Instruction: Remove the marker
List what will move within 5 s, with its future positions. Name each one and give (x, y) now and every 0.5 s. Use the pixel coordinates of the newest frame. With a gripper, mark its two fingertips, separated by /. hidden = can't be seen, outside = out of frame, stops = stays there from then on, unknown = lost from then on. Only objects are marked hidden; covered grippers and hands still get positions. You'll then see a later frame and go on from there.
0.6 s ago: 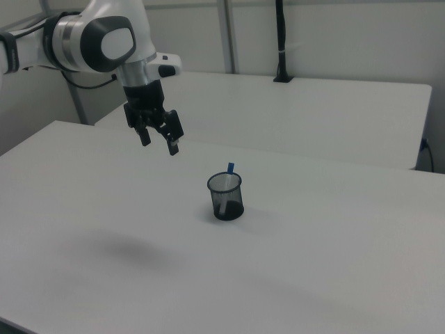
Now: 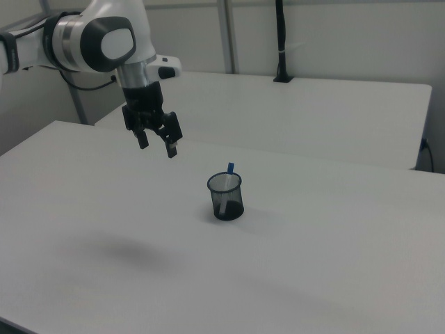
gripper: (173, 156)/(146, 148) (172, 156)/(146, 148) (172, 156)/(146, 149) (172, 156)/(146, 149) (172, 156)/(146, 149) (194, 151)/(169, 143) (230, 159)/(207, 150) (245, 165)/(225, 158) (240, 168)/(225, 162) (238, 170)/(230, 167) (235, 167)/(230, 165)

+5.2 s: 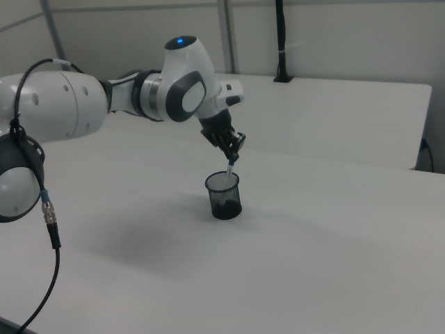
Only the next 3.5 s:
blue and white marker: (227, 179) (200, 173) (172, 168) (146, 164) (134, 196) (142, 208) stops
gripper: (236, 159)/(231, 158) (233, 118)/(228, 116) (205, 113)/(200, 112) (156, 146)/(151, 144) (147, 178)/(143, 176) (156, 188)/(150, 186) (163, 183)/(149, 178) (165, 153)/(144, 147)

